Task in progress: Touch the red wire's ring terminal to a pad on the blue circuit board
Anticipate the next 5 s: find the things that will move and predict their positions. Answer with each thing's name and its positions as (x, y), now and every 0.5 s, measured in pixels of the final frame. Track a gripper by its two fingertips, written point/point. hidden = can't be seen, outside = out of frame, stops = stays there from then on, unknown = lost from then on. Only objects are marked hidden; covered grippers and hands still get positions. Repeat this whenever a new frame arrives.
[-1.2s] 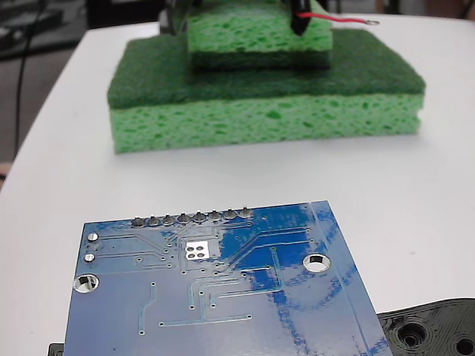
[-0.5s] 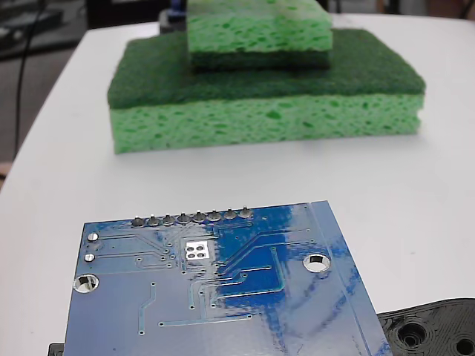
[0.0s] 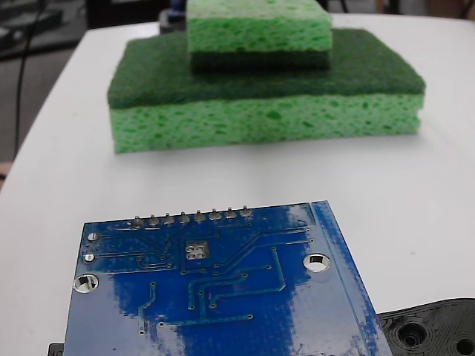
red wire with ring terminal: hidden hidden (172, 167) (183, 207) (175, 212) hidden hidden hidden (360, 16) (355, 17) (355, 17)
black robot gripper: outside outside (25, 80)/(166, 120) (33, 113)/(174, 157) (25, 112)/(166, 157) outside (225, 14)/(349, 0) (212, 23)/(337, 14) (194, 36)/(319, 32) (189, 36)/(314, 33) (189, 36)/(314, 33)

